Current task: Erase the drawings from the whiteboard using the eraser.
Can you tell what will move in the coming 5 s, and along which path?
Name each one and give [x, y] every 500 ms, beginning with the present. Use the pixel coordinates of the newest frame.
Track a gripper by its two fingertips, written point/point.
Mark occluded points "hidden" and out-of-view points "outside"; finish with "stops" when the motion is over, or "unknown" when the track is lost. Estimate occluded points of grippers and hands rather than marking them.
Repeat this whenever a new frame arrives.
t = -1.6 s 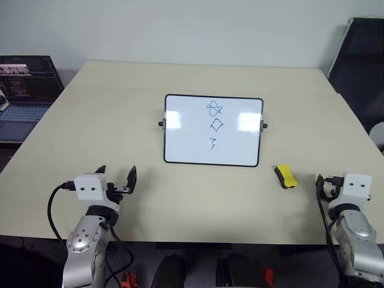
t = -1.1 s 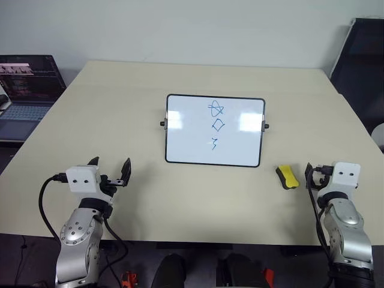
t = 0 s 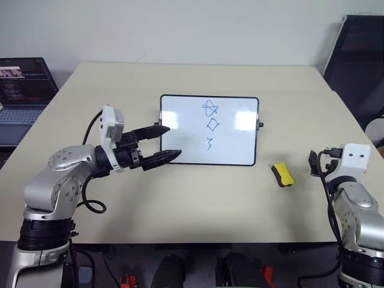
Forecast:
yellow and black eraser: [283, 175] [284, 175] [285, 175] [285, 175] [285, 175] [285, 174] [283, 165] [269, 130] [243, 110] [232, 102] [226, 102]
left gripper: [170, 128]/[182, 151] [177, 136]/[185, 161] [183, 144]/[189, 171] [187, 148]/[191, 176] [192, 151]/[194, 180] [194, 151]/[197, 180] [192, 146]/[198, 175] [181, 138]/[197, 159] [167, 142]/[189, 157] [169, 138]/[191, 154] [169, 134]/[191, 150]
right gripper: [312, 150]/[339, 155] [296, 159]/[320, 159] [279, 168]/[302, 162] [271, 171]/[294, 163] [269, 170]/[292, 163] [271, 169]/[291, 164] [276, 162]/[289, 159] [263, 131]/[275, 126] [237, 111]/[249, 107] [226, 103]/[238, 98] [220, 104]/[232, 98]

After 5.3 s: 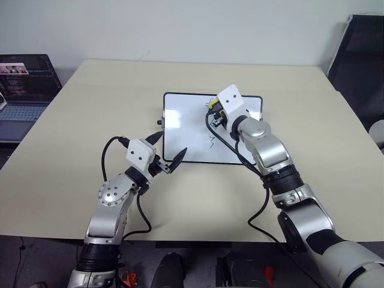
yellow and black eraser: [217, 109] [217, 107] [203, 114] [203, 112] [215, 107] [216, 106] [209, 106] [204, 105] [213, 107] [228, 112] [230, 114]
right gripper: [212, 112]/[223, 105] [212, 110]/[223, 103] [198, 117]/[209, 110] [198, 116]/[208, 108] [210, 111]/[221, 103] [210, 110]/[221, 102] [204, 109]/[215, 102] [200, 109]/[210, 101] [209, 111]/[219, 103] [223, 116]/[234, 108] [225, 118]/[235, 110]

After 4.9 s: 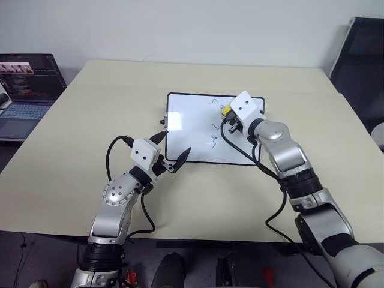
yellow and black eraser: [232, 115] [223, 111] [213, 110] [212, 107] [211, 105] [215, 108] [226, 113] [231, 113] [225, 115] [214, 114] [206, 111]
right gripper: [227, 119]/[237, 111] [218, 115]/[228, 107] [208, 114]/[218, 106] [207, 110]/[218, 102] [206, 108]/[216, 100] [210, 112]/[220, 104] [221, 117]/[230, 108] [227, 117]/[236, 109] [221, 119]/[230, 110] [210, 118]/[219, 110] [202, 116]/[210, 107]

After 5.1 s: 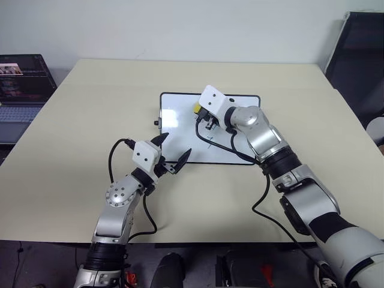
yellow and black eraser: [205, 112] [207, 107] [218, 105] [227, 105] [227, 108] [220, 109] [214, 108] [209, 107] [206, 106] [219, 107] [228, 107]
right gripper: [201, 116]/[209, 107] [204, 112]/[210, 102] [215, 110]/[221, 99] [224, 111]/[230, 100] [224, 114]/[230, 103] [217, 115]/[223, 104] [211, 113]/[217, 102] [206, 112]/[212, 101] [203, 111]/[209, 101] [216, 112]/[222, 102] [225, 113]/[231, 102]

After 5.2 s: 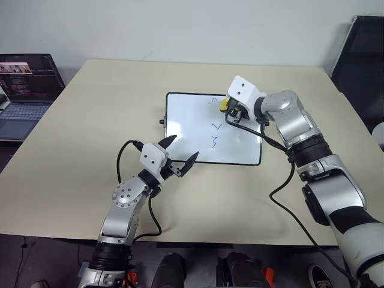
yellow and black eraser: [231, 107] [219, 107] [208, 108] [210, 104] [220, 103] [227, 104] [232, 105] [239, 108] [250, 114] [259, 124] [268, 134]
right gripper: [228, 113]/[234, 102] [216, 112]/[222, 101] [205, 113]/[211, 102] [207, 109]/[213, 99] [217, 108]/[222, 98] [224, 110]/[229, 99] [229, 111]/[234, 100] [237, 113]/[242, 102] [247, 119]/[253, 109] [255, 127]/[263, 119] [262, 136]/[273, 129]

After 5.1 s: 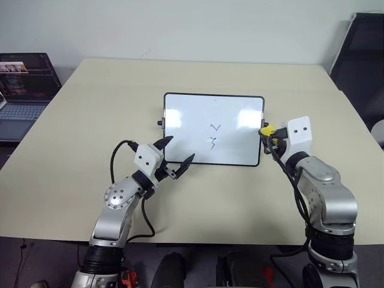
yellow and black eraser: [269, 136] [250, 124] [236, 124] [223, 129] [215, 131] [223, 122] [224, 130] [232, 139] [220, 133] [211, 129] [212, 128]
right gripper: [264, 138]/[275, 131] [246, 127]/[255, 119] [232, 128]/[240, 120] [220, 134]/[227, 124] [213, 135]/[218, 125] [220, 127]/[226, 117] [221, 134]/[227, 124] [229, 143]/[235, 133] [217, 138]/[223, 128] [208, 134]/[214, 123] [209, 133]/[215, 123]

